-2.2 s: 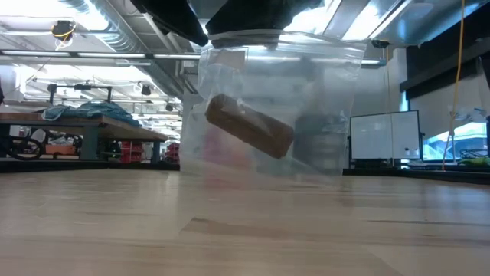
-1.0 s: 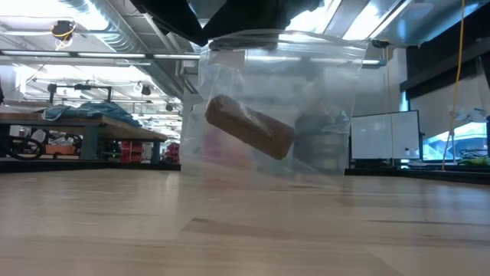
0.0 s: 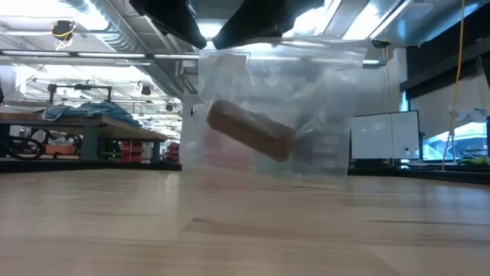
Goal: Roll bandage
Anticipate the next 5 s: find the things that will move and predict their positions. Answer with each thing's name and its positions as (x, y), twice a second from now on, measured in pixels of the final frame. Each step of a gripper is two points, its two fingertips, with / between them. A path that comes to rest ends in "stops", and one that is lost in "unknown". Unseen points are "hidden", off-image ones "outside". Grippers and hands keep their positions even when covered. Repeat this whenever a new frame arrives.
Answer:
clear zip bag: (273, 110) (312, 103) (316, 105) (316, 106) (312, 106) (301, 110) (298, 112) (296, 115) (292, 117) (289, 125) (288, 130)
brown bandage roll: (251, 131) (292, 123) (296, 126) (295, 126) (288, 126) (276, 127) (281, 125) (280, 127) (278, 133) (273, 155) (271, 165)
robot's left gripper: (202, 46)/(202, 46) (193, 54)/(193, 54) (222, 34)/(222, 29) (243, 50)/(244, 47) (243, 55)/(243, 55) (237, 58)/(237, 58) (228, 65)/(228, 65) (224, 68)/(224, 68) (229, 61)/(229, 61) (228, 24)/(235, 20) (203, 64)/(211, 67)
robot's right gripper: (217, 44)/(218, 46) (245, 43)/(246, 44) (248, 44)/(249, 46) (248, 44)/(248, 46) (248, 45)/(248, 46) (257, 47)/(257, 49) (302, 48)/(302, 50) (349, 54)/(349, 56) (352, 50)/(351, 52) (338, 57)/(335, 64) (307, 96)/(315, 97)

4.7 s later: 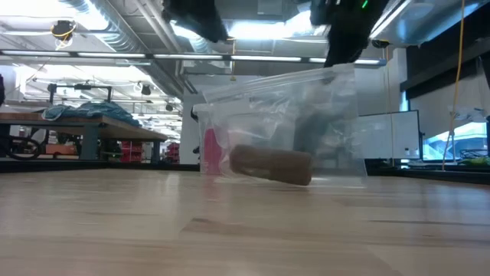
robot's left gripper: (217, 40)/(225, 39) (202, 73)/(210, 75) (217, 97)/(225, 98) (215, 123)/(223, 125) (218, 103)/(225, 105) (188, 105)/(195, 108) (187, 106)/(194, 106) (182, 108)/(188, 109) (190, 106)/(195, 106) (167, 117)/(172, 119) (179, 94)/(186, 95)
robot's right gripper: (323, 81)/(325, 83) (301, 94)/(311, 98) (287, 110)/(296, 114) (304, 124)/(313, 124) (276, 93)/(282, 98) (267, 112)/(272, 115) (268, 113)/(273, 116) (268, 113)/(273, 116) (268, 114)/(274, 117) (271, 116)/(276, 119) (285, 102)/(290, 105)

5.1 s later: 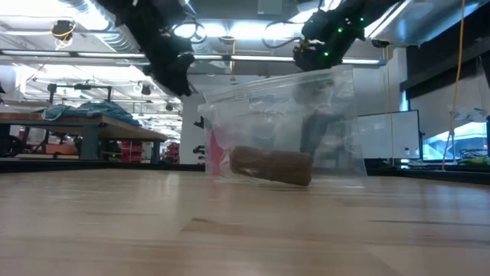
clear lid with black handle: (255, 107) (255, 107) (256, 107) (257, 107) (257, 106) (257, 103) (258, 99) (261, 91) (267, 71) (283, 56) (320, 52)
robot's left gripper: (180, 95)/(186, 95) (195, 108)/(202, 103) (200, 112)/(207, 106) (204, 116)/(211, 108) (206, 110)/(212, 102) (211, 106)/(217, 98) (214, 102)/(219, 94) (218, 99)/(223, 92) (218, 92)/(223, 84) (214, 67)/(217, 59) (211, 71)/(214, 64)
robot's right gripper: (295, 101)/(300, 103) (300, 108)/(305, 119) (297, 108)/(302, 121) (297, 108)/(301, 120) (300, 100)/(304, 112) (301, 102)/(305, 114) (298, 98)/(302, 110) (299, 88)/(301, 98) (299, 83)/(299, 85) (309, 55)/(309, 56) (355, 47)/(355, 48)

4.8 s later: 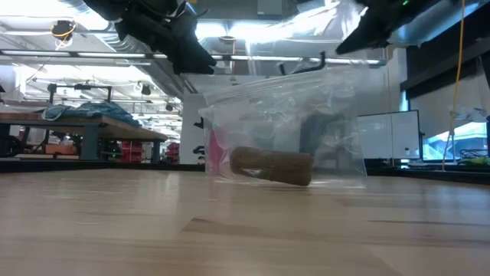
clear plastic storage bin: (255, 140) (255, 140) (254, 134) (257, 124) (263, 123) stops
clear lid with black handle: (304, 51) (345, 54) (347, 59) (349, 67) (367, 78) (401, 101) (416, 116) (411, 131) (401, 149) (391, 168) (387, 176)
pink case: (218, 151) (218, 151) (219, 150) (222, 148) (227, 146) stops
robot's left gripper: (211, 71)/(214, 65) (211, 71)/(214, 65) (211, 71)/(214, 65) (212, 71)/(215, 64) (214, 72)/(216, 64) (215, 71)/(217, 64) (215, 71)/(217, 65) (212, 76)/(214, 69) (215, 74)/(215, 67) (215, 76)/(216, 70) (202, 96)/(205, 91)
robot's right gripper: (335, 52)/(335, 53) (378, 55)/(378, 56) (388, 48)/(387, 50) (384, 53)/(383, 54) (426, 57)/(424, 59) (435, 82)/(436, 83) (431, 109)/(430, 106) (458, 86)/(447, 91) (343, 86)/(342, 83) (317, 111)/(321, 114) (310, 126)/(316, 127)

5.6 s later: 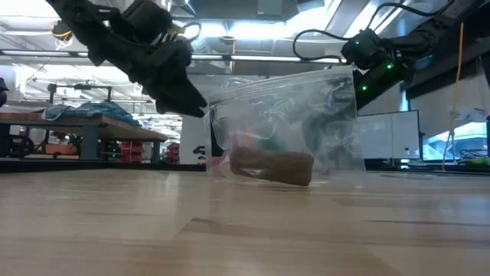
clear plastic storage bin: (263, 123) (259, 123) (261, 123) (269, 122) (269, 117) (263, 117) (259, 124) (250, 136) stops
pink case: (227, 146) (224, 146) (225, 146) (236, 147) (241, 141) (234, 139) (225, 143) (213, 146) stops
orange roll: (245, 139) (241, 142) (242, 142) (251, 145) (255, 144) (250, 144) (245, 150) (239, 160) stops
green packet: (272, 143) (265, 143) (266, 143) (276, 143) (286, 142) (285, 145) (280, 149) hidden hidden hidden hidden
robot's left gripper: (203, 115)/(205, 107) (205, 113)/(209, 106) (205, 113)/(209, 107) (200, 115)/(202, 112) (194, 65)/(195, 58) (200, 42)/(202, 35) (201, 42)/(203, 33) (200, 42)/(202, 35) (201, 41)/(202, 35) (200, 45)/(200, 42) (200, 45)/(199, 42)
robot's right gripper: (310, 127)/(314, 128) (302, 136)/(307, 137) (305, 133)/(306, 133) (313, 135)/(315, 135) (322, 103)/(324, 104) (314, 111)/(317, 114) (301, 106)/(312, 115) (298, 81)/(308, 96) (333, 33)/(328, 51) (362, 79)/(353, 95) (322, 101)/(321, 110)

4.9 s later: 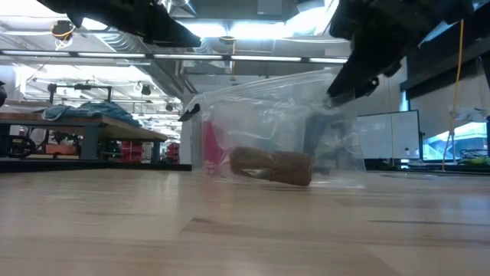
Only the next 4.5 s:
clear zip bag: (288, 130) (288, 103) (273, 58) (247, 59) (253, 104) (259, 125) (258, 133) stops
brown bandage roll: (271, 166) (291, 122) (274, 72) (239, 72) (248, 118) (253, 135) (253, 141) stops
robot's left gripper: (200, 45)/(199, 42) (200, 45)/(199, 43) (200, 45)/(199, 43) (196, 50)/(198, 51) (192, 56)/(196, 55) stops
robot's right gripper: (330, 94)/(327, 106) (303, 70)/(303, 71) (274, 2)/(274, 2) (256, 25)/(256, 25) (255, 71)/(255, 71) (264, 86)/(265, 86) (262, 109)/(262, 109) (261, 115)/(263, 115) (261, 89)/(268, 94) (255, 79)/(261, 81)

